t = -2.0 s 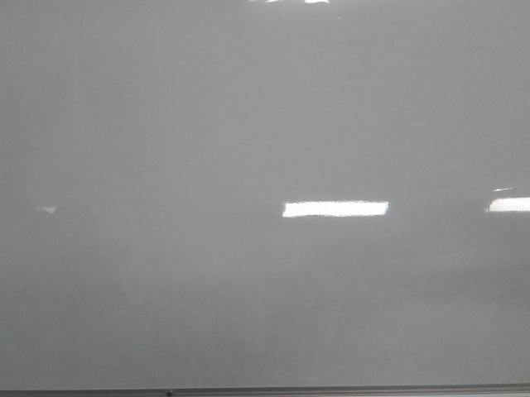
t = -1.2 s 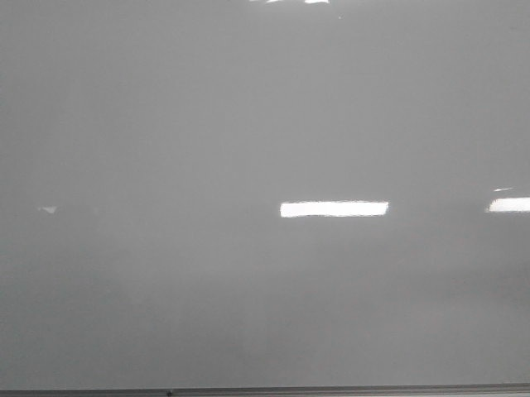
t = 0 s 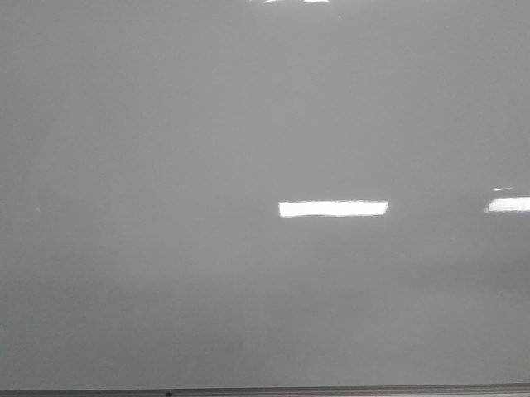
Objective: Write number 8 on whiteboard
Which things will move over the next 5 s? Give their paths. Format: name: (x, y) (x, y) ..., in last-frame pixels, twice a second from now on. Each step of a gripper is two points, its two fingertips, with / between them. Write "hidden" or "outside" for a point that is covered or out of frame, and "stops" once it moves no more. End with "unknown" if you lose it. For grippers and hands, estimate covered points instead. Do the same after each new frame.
whiteboard marker with taped red magnet: hidden hidden hidden hidden hidden hidden hidden (82, 134) (136, 137) (135, 136) (183, 138)
robot's left gripper: outside outside outside outside outside outside outside (69, 167)/(68, 174) (118, 172)/(113, 182) (126, 167)/(121, 176) (136, 161)/(131, 171)
robot's right gripper: outside outside outside outside outside outside outside outside (293, 111)/(318, 88) (146, 126)/(191, 106) (157, 133)/(171, 126)

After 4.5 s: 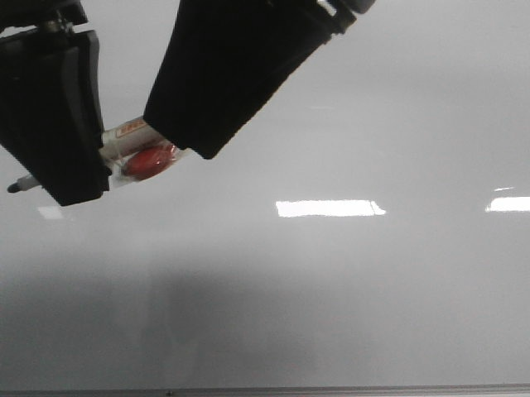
whiteboard marker with taped red magnet: (135, 136) (183, 138) (230, 140) (294, 144) (277, 124) (256, 94) (246, 135) (264, 170) (275, 206) (261, 172) (260, 113)
robot's left gripper: (126, 167)/(121, 176) (136, 161)/(131, 171) (160, 128)/(160, 174) (9, 59)/(11, 64) outside outside stops
robot's right gripper: (146, 126)/(191, 106) (157, 133)/(171, 126) (230, 125)/(240, 121) (326, 144)/(337, 144) (302, 120)/(315, 121) (268, 93)/(283, 94) (259, 151)/(273, 152) (295, 165)/(309, 164) (276, 239)/(291, 235) (263, 196)/(278, 194) (292, 126)/(307, 127)

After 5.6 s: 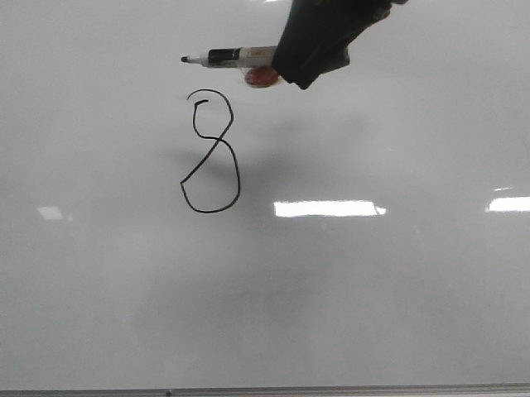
whiteboard marker with taped red magnet: (254, 58) (118, 80) (49, 77) (36, 75) (36, 83) hidden hidden hidden hidden hidden hidden
robot's left gripper: outside outside (31, 39)/(17, 78) (22, 68)/(12, 91) (27, 84)/(21, 98) (2, 117)/(5, 125) outside outside outside outside outside
robot's right gripper: (273, 72)/(284, 66) (169, 104)/(173, 83) (70, 90)/(77, 65) (63, 85)/(71, 60) (66, 90)/(75, 63) outside outside outside stops

